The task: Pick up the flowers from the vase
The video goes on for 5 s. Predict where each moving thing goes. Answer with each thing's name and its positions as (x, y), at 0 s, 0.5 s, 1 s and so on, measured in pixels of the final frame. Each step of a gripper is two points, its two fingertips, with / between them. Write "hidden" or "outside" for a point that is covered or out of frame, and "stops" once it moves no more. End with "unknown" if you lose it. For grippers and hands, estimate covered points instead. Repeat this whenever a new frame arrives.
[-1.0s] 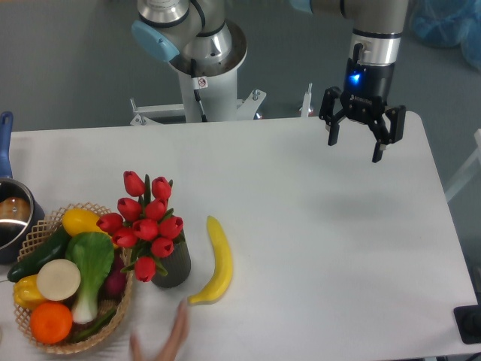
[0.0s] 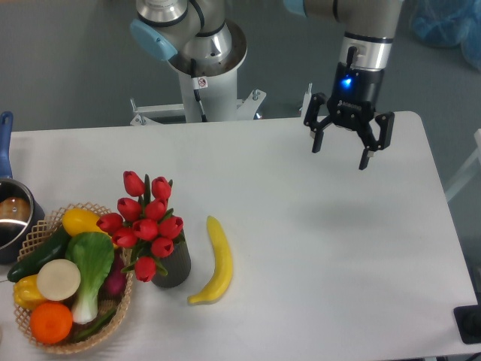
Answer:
gripper: (362, 165)/(319, 151) (334, 178)/(288, 161) (265, 202)/(224, 174) (226, 214)/(189, 181) (207, 212)/(175, 179) (193, 221)/(163, 185) (188, 237)/(161, 199) (182, 251)/(156, 211) (170, 261)/(146, 221) (167, 260)/(144, 219) (160, 255)/(138, 215)

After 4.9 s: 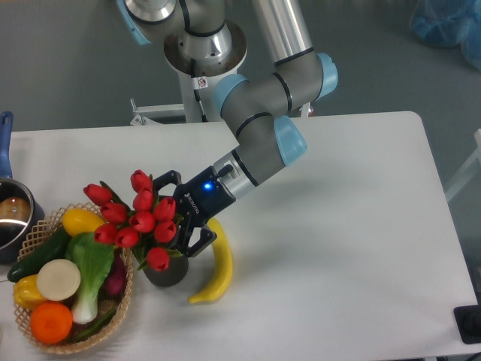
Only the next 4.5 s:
red tulip bouquet: (138, 222) (138, 224) (136, 218) (138, 199) (132, 177) (124, 152) (129, 132) (170, 120) (239, 134) (293, 150)
gripper: (160, 256)/(137, 215) (149, 245)/(137, 224) (145, 241)/(134, 220) (145, 226)/(133, 204) (135, 209)/(122, 187) (130, 190)/(116, 167) (133, 173)/(118, 150) (170, 163)/(152, 140) (236, 173)/(214, 153) (291, 190)/(267, 172)

